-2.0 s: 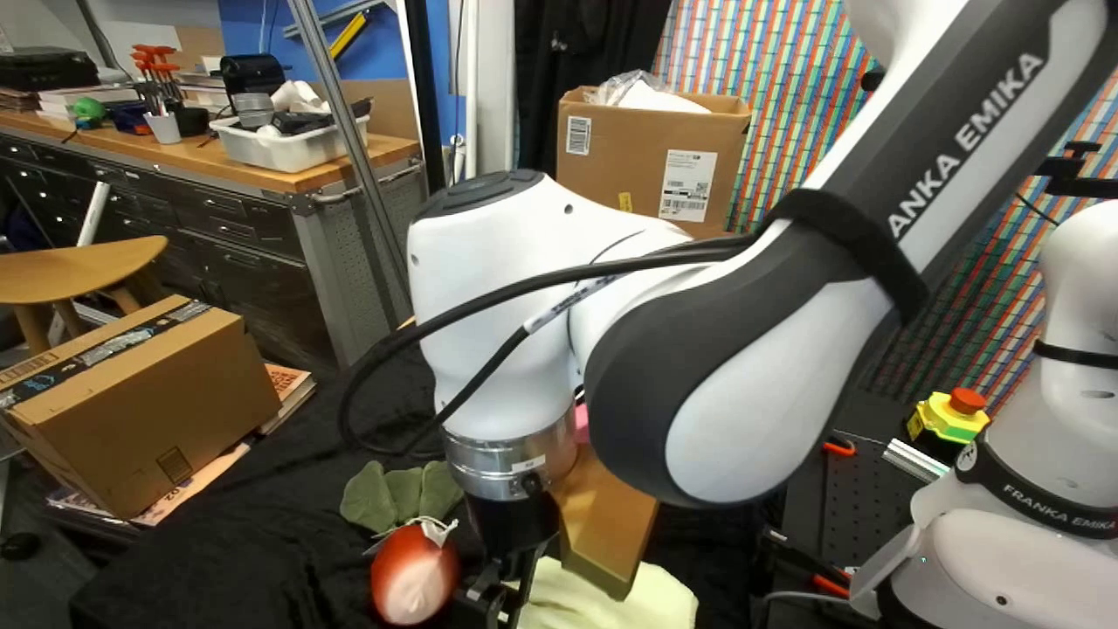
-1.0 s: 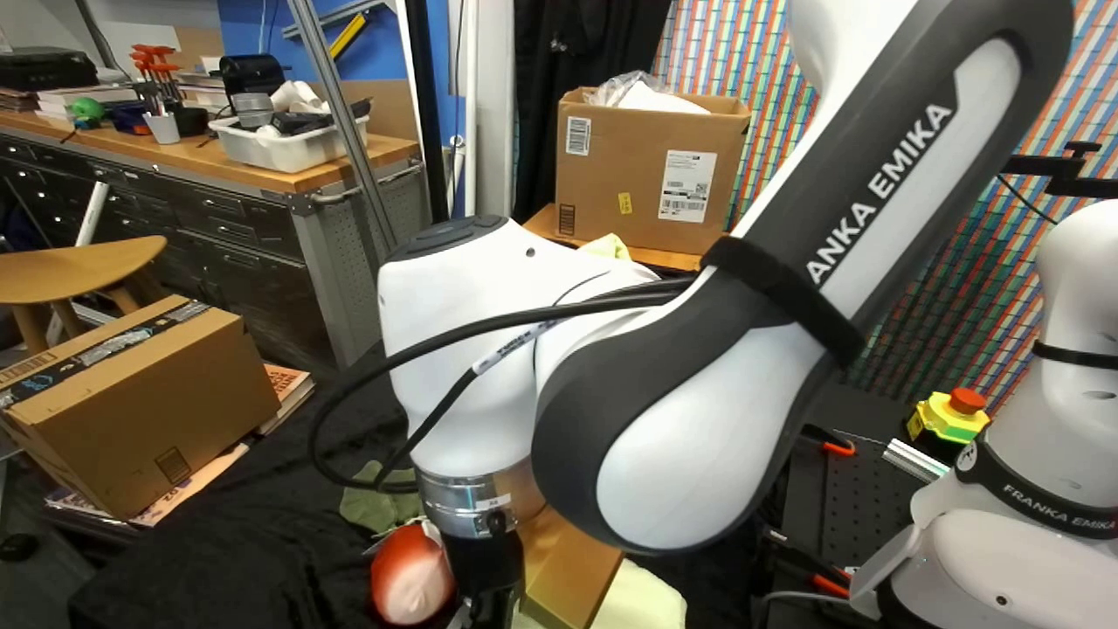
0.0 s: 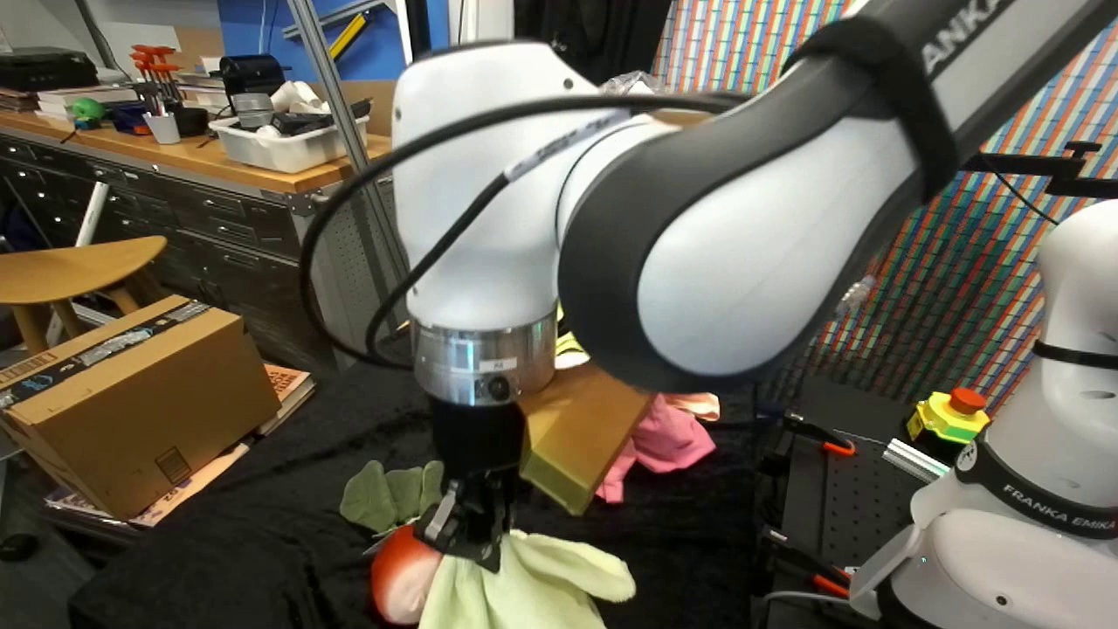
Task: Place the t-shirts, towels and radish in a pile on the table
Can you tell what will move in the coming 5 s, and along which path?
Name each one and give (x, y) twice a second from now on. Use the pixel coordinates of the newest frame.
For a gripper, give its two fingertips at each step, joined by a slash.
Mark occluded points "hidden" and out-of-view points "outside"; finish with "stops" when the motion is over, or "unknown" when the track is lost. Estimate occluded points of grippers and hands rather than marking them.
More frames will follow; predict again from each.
pale green towel: (512, 606) (500, 510) (538, 348) (546, 348) (553, 349) (559, 349) (559, 349) (559, 349) hidden hidden hidden
gripper: (494, 553)/(489, 560) (517, 398)/(513, 402) (546, 261)/(542, 263) (585, 241)/(581, 243) (632, 246)/(599, 263) (617, 226)/(559, 268) (560, 311)/(504, 379) (499, 437)/(440, 536) (451, 549)/outside (429, 590)/outside (421, 556)/outside

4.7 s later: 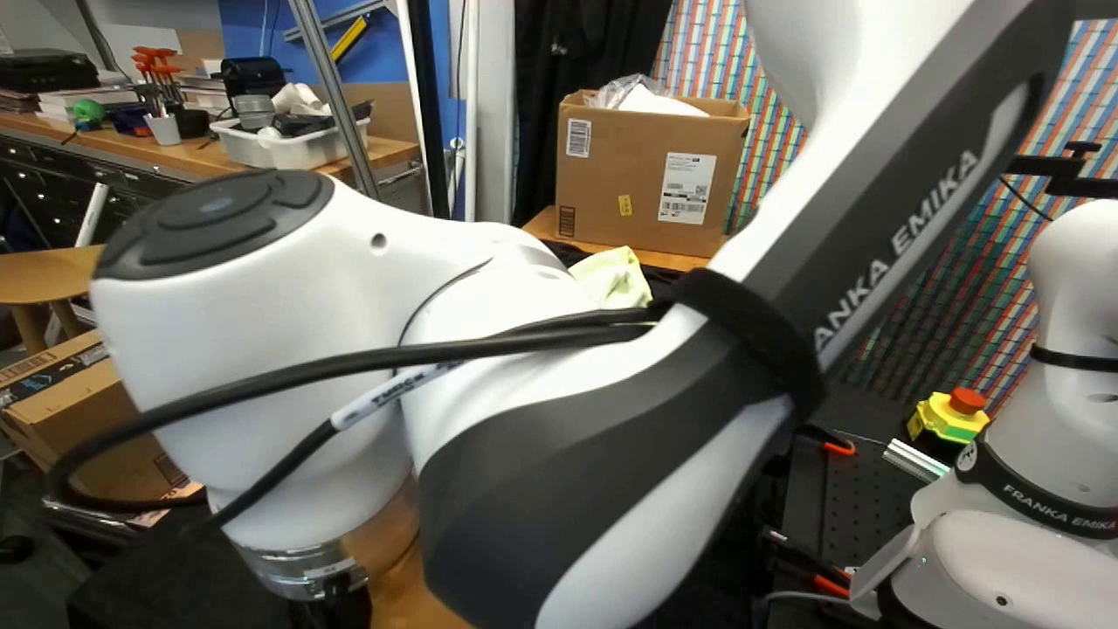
pale green towel: hidden hidden (559, 349) (559, 349) (559, 349) (559, 349) (559, 349) (560, 349) (567, 349) (574, 353) (581, 358)
red plush radish with green leaves: hidden hidden hidden hidden hidden (408, 527) (428, 469) (455, 406) (501, 337) (541, 307) (578, 292)
gripper: (424, 578)/outside (422, 549)/outside (430, 523)/(366, 613) (435, 514)/(392, 574) (423, 528)/(409, 547) (431, 511)/(420, 525) (452, 451)/(443, 464) (479, 369)/(470, 379) (519, 302)/(510, 310) (569, 257)/(561, 263) (609, 272)/(600, 279)

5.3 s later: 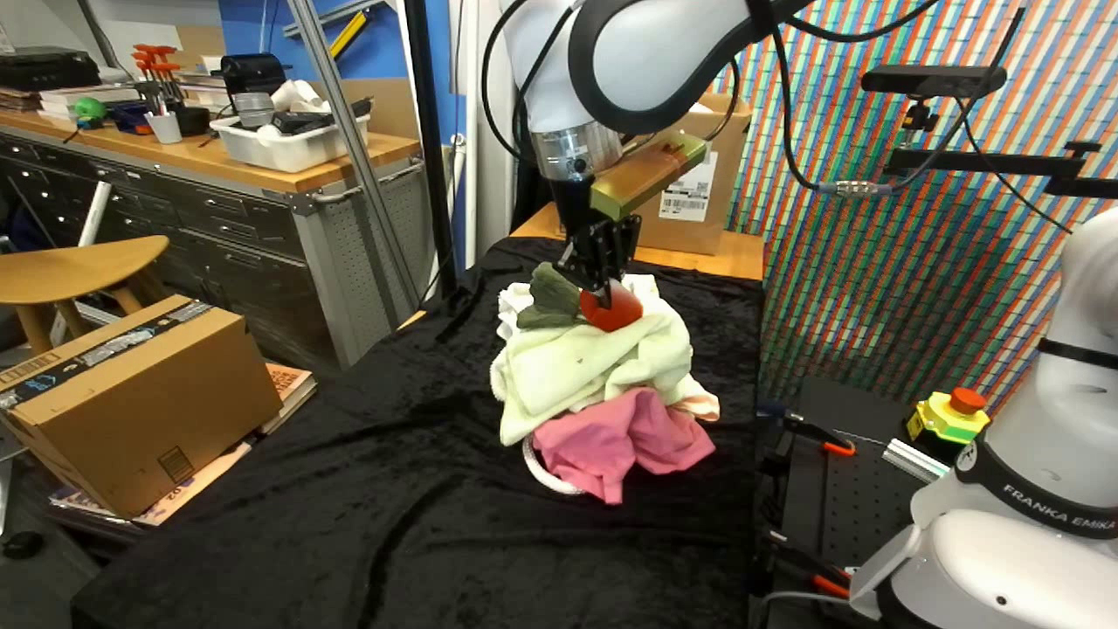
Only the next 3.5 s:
red plush radish with green leaves: (583, 302) (571, 324) (575, 339) (578, 330) stops
gripper: (616, 295)/(608, 302) (601, 329)/(593, 334) (608, 346)/(600, 350) (615, 340)/(599, 349) (657, 292)/(620, 318) (741, 221)/(721, 253) (828, 156)/(831, 186) (823, 139)/(824, 165)

